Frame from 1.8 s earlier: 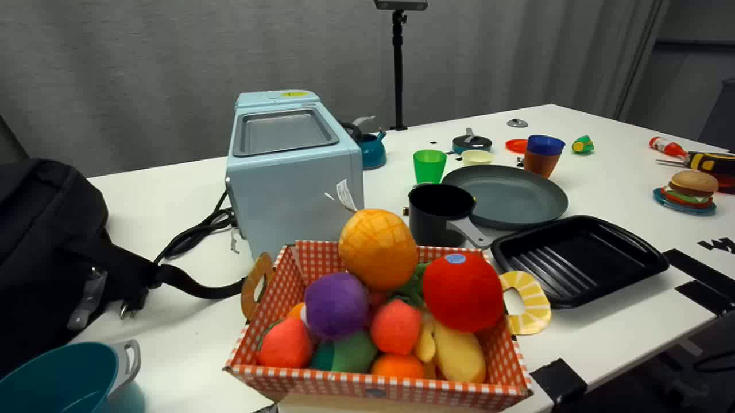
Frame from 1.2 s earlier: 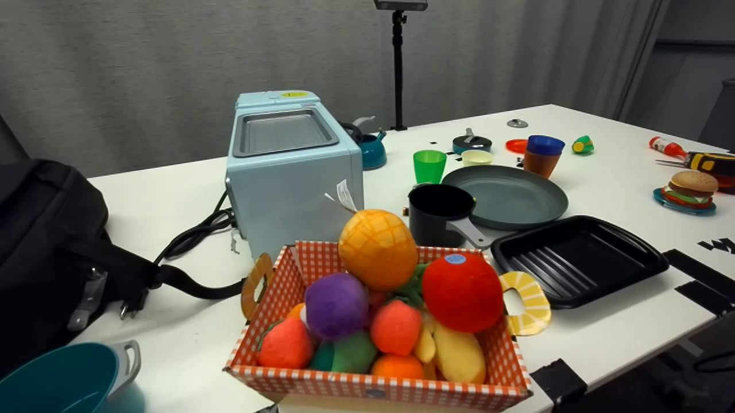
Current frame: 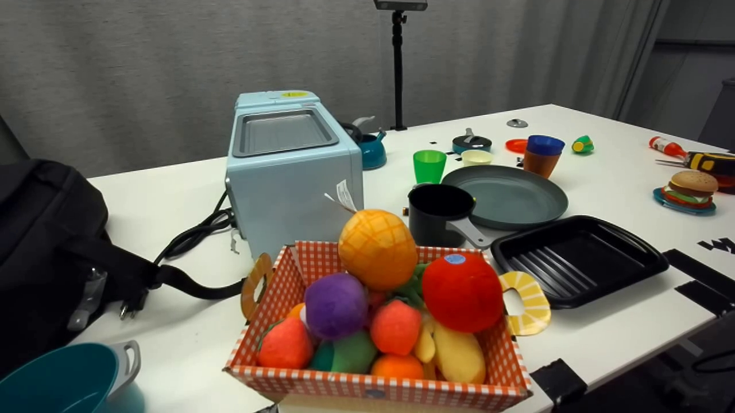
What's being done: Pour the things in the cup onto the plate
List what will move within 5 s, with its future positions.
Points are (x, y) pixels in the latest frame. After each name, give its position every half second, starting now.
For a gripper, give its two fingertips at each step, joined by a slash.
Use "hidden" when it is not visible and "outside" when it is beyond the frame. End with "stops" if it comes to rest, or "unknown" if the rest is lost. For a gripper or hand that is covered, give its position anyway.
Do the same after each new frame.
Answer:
gripper: outside outside outside outside (607, 33)/(562, 28) (578, 71)/(536, 69) (572, 81)/(531, 80) (572, 96)/(531, 95) (576, 127)/(536, 129) (568, 131)/(529, 133) (563, 135)/(524, 138)

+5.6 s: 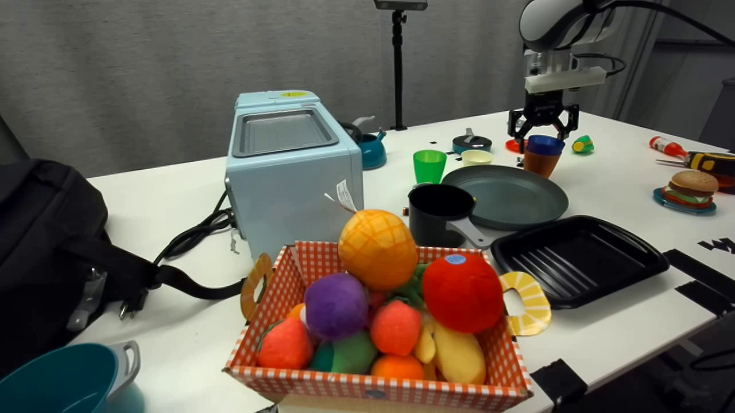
blue cup: (543, 153) (546, 155) (548, 156) (548, 156) (548, 156) (547, 156) (543, 154) (537, 152) (530, 149) (536, 137) (531, 122)
orange cup: (541, 163) (544, 166) (546, 168) (546, 168) (546, 168) (545, 168) (539, 166) (530, 163) (520, 160) (530, 162) (552, 166)
gripper: (559, 150)/(523, 154) (548, 152)/(534, 154) (550, 148)/(531, 150) (561, 129)/(522, 133) (553, 141)/(514, 147) (539, 150)/(519, 154) (530, 149)/(528, 149) (519, 142)/(518, 142) (511, 147)/(510, 147) (528, 139)/(526, 140) (518, 114)/(517, 114)

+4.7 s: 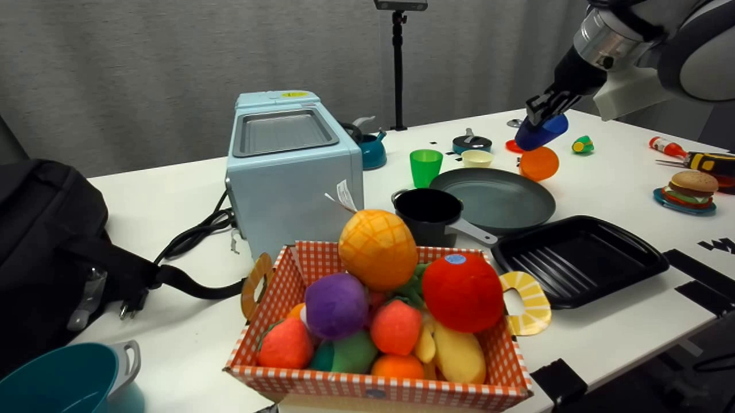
blue cup: (541, 131) (522, 114) (504, 96) (497, 88) (486, 73) (484, 52) (479, 30) (471, 7) (498, 8) (520, 5) (532, 6)
orange cup: (537, 164) (564, 167) (591, 170) (604, 169) hidden hidden hidden (557, 182) (562, 178) (560, 169) (558, 163)
yellow toy fry: hidden hidden hidden hidden hidden hidden hidden (500, 219) (501, 224) (493, 224) (481, 223)
yellow toy fry: hidden hidden hidden hidden hidden hidden hidden hidden hidden (519, 117) (517, 217)
gripper: (529, 129)/(527, 129) (505, 110)/(504, 111) (482, 105)/(481, 106) (488, 101)/(487, 101) (473, 86)/(471, 87) (468, 60)/(467, 61) (476, 39)/(475, 39) (464, 2)/(463, 2) outside outside outside

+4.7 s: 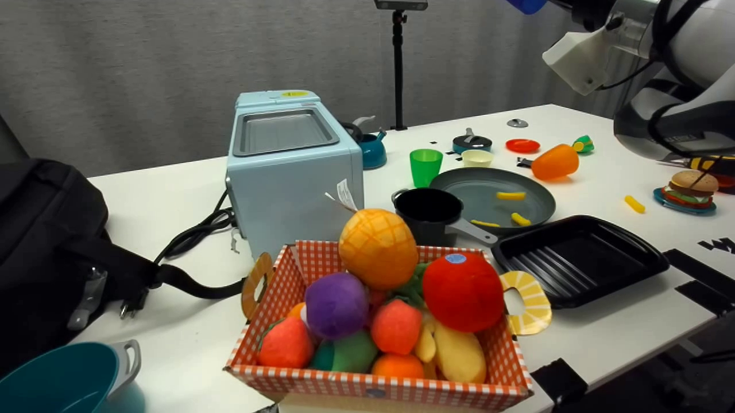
blue cup: (528, 0) (535, 12) (541, 27) (552, 52) (579, 90) (613, 168) (620, 201) (615, 183) (624, 129) (626, 48) (599, 35)
orange cup: (556, 163) (559, 164) (568, 171) (572, 174) (568, 171) (559, 164) (554, 161) (556, 163) (563, 168) (570, 174) (571, 176)
yellow toy fry: (511, 195) (463, 197) stops
gripper: outside outside (538, 12)/(537, 11) (542, 39)/(540, 38) (568, 78)/(566, 78) (600, 160)/(598, 159) (606, 199)/(604, 199) (597, 182)/(595, 182) (600, 120)/(597, 120) (616, 17)/(614, 17) outside

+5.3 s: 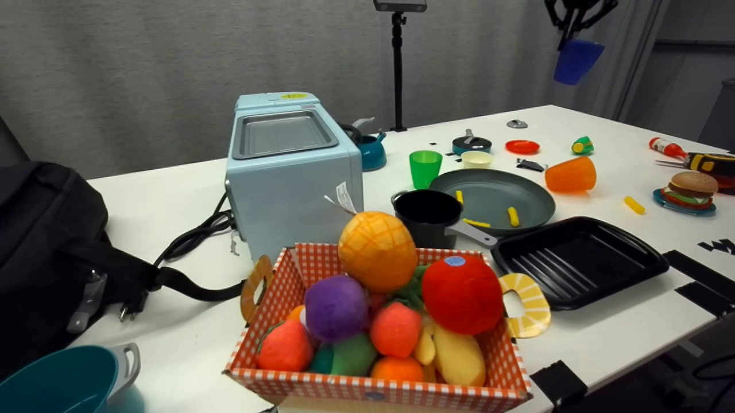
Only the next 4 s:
blue cup: (578, 62) (541, 120) (542, 102) (536, 125) (530, 146) (528, 160) (529, 163) stops
orange cup: (571, 176) (568, 172) (562, 166) (559, 163) (565, 169) (571, 173) (572, 173) (566, 171) (564, 171)
gripper: (564, 51)/(562, 51) (527, 116)/(526, 115) (529, 94)/(528, 94) (523, 120)/(521, 120) (517, 136)/(513, 136) (528, 134)/(501, 133) (533, 124)/(495, 124) (530, 112)/(494, 113) (526, 121)/(493, 123)

